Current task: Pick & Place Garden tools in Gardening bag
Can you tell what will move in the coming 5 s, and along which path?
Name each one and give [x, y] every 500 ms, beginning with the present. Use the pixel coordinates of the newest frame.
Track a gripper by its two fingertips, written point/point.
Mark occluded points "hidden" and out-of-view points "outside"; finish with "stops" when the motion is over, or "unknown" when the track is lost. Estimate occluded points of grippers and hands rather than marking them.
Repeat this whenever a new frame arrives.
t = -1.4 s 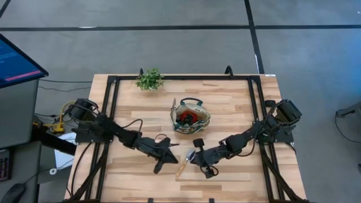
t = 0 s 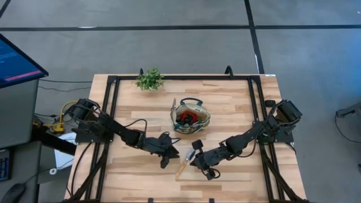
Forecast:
wooden-handled garden trowel: [186, 163] [186, 163] [186, 163] [186, 163] [186, 163] [184, 161] [183, 160] hidden [190, 148] stops
robot's left gripper: [179, 153]/[179, 156] [179, 155]/[179, 158] [179, 156]/[179, 157] [180, 152]/[180, 152] [181, 148]/[181, 149] [181, 150]/[181, 150] [174, 148]/[174, 148] stops
robot's right gripper: [190, 165]/[190, 165] [190, 161]/[190, 161] [189, 169]/[189, 169] [184, 167]/[184, 167] [185, 167]/[185, 167] [180, 166]/[180, 166] [179, 159]/[179, 159] [181, 153]/[181, 153] [187, 158]/[187, 158] [191, 159]/[191, 159] [193, 154]/[193, 154]

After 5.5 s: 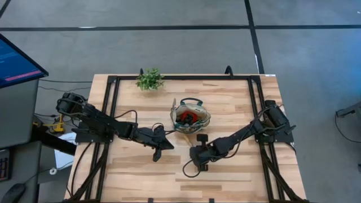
robot's right gripper: [195, 153]/[195, 153] [196, 158]/[196, 158] [198, 157]/[198, 157] [191, 147]/[191, 146] [190, 149]/[194, 143] [191, 148]/[194, 144] [193, 149]/[194, 147] [205, 150]/[206, 148] [218, 138]/[218, 136] [205, 140]/[206, 138] [200, 146]/[200, 144]

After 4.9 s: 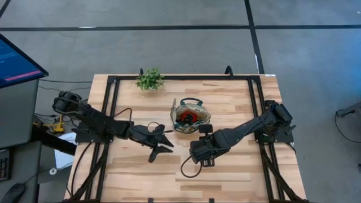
wooden-handled garden trowel: hidden [197, 150] [195, 151] [195, 151] [195, 151] [195, 151] [197, 151] [200, 149] [198, 141] [197, 133] [195, 126]
robot's left gripper: [173, 147]/[172, 151] [181, 148]/[180, 153] [183, 151]/[182, 156] [186, 151]/[186, 156] [186, 151]/[186, 154] [187, 151]/[186, 153] [189, 150]/[188, 153] [191, 149]/[190, 151] [190, 132]/[190, 135] [188, 127]/[188, 129] [188, 127]/[188, 129]
robot's right gripper: [201, 146]/[200, 144] [198, 148]/[198, 145] [194, 150]/[193, 148] [194, 151]/[194, 149] [194, 151]/[193, 149] [197, 151]/[195, 142] [207, 147]/[207, 147] [216, 146]/[216, 146] [212, 140]/[212, 140] [220, 130]/[220, 130] [219, 131]/[219, 131]

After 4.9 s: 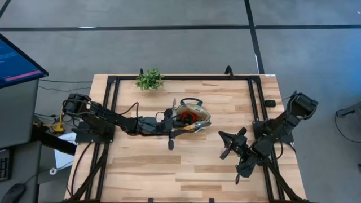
wooden-handled garden trowel: [195, 126] [195, 126] [195, 126] [195, 126] [195, 126] [195, 126] [196, 127] [198, 130] [206, 135] [211, 127] [211, 123]
robot's left gripper: [188, 127]/[188, 129] [188, 127]/[188, 129] [188, 127]/[188, 129] [188, 127]/[188, 129] [188, 127]/[188, 129] [188, 127]/[188, 129] [188, 127]/[189, 130] [188, 125]/[188, 133] [182, 123]/[182, 131] stops
robot's right gripper: [219, 132]/[219, 132] [208, 132]/[208, 132] [211, 134]/[211, 134] [208, 131]/[208, 130] [203, 131]/[204, 124] [200, 126]/[201, 123] [200, 125]/[200, 125] [201, 130]/[201, 130] [208, 133]/[208, 133] [213, 125]/[213, 125] [211, 117]/[211, 117]

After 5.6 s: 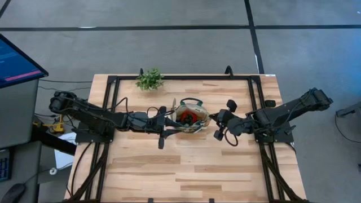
wooden-handled garden trowel: [209, 120] [207, 123] [205, 125] stops
robot's left gripper: [181, 126]/[181, 130] [181, 126]/[181, 130] [181, 126]/[181, 130] [181, 126]/[181, 130] [181, 126]/[181, 130] [171, 130]/[171, 133] [170, 121]/[170, 121] [155, 100]/[155, 100] [134, 100]/[134, 100] [124, 100]/[124, 100] [107, 101]/[107, 101]
robot's right gripper: [210, 115]/[210, 115] [209, 120]/[209, 120] [203, 123]/[203, 123] [203, 126]/[204, 123] [208, 122]/[210, 116] [215, 129]/[215, 128] [222, 127]/[222, 127] [235, 115]/[235, 115] [247, 110]/[247, 110] [259, 104]/[259, 104] [265, 102]/[265, 102]

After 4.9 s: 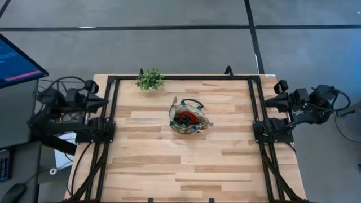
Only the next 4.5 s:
robot's left gripper: [111, 100]/[111, 100] [104, 103]/[104, 103] [129, 111]/[129, 111] [139, 116]/[139, 116] [140, 116]/[140, 116] [140, 116]/[140, 116] [140, 115]/[140, 115] [141, 115]/[141, 115] [143, 117]/[143, 117] [144, 119]/[144, 119]
robot's right gripper: [266, 101]/[266, 101] [265, 102]/[265, 102] [250, 109]/[250, 109] [237, 116]/[237, 116] [231, 124]/[231, 124] [229, 129]/[229, 129] stops

